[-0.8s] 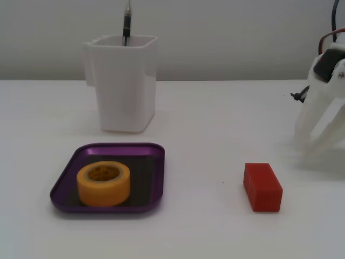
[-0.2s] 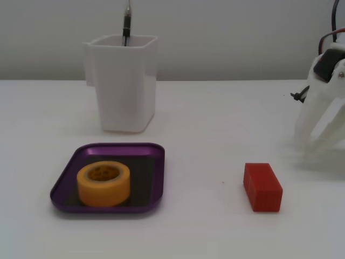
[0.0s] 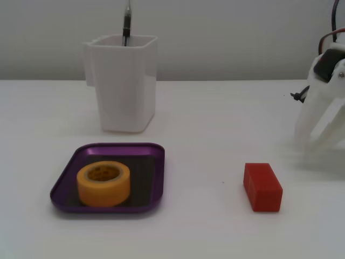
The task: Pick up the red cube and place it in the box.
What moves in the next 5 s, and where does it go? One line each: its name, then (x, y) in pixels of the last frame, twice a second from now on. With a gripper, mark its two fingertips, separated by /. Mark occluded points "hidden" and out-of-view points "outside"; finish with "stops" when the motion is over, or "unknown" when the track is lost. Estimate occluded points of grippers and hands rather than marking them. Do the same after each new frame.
red block: (263, 187) (263, 187) (263, 187) (263, 187) (263, 187) (263, 187) (264, 187) (269, 189) (272, 189) (272, 189) (280, 187)
gripper: (315, 165)/(314, 164) (296, 139)/(293, 137) (285, 98)/(278, 90) (252, 96)/(232, 90) (268, 155)/(240, 156) (290, 180)/(264, 183) (277, 184)/(251, 186) (300, 199)/(275, 205) (303, 201)/(282, 206) (286, 194)/(266, 198) (286, 195)/(273, 198)

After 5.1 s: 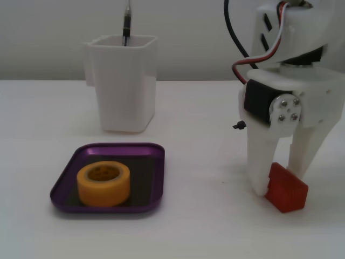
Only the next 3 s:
red block: (281, 187) (181, 64) (144, 125) (129, 148) (130, 145) (133, 157) (135, 158)
gripper: (287, 194)/(280, 195) (183, 81)/(175, 77) (137, 143)/(130, 142) (138, 155)/(131, 154) (138, 152)/(131, 150) (145, 154)/(132, 151) (153, 90)/(127, 84)

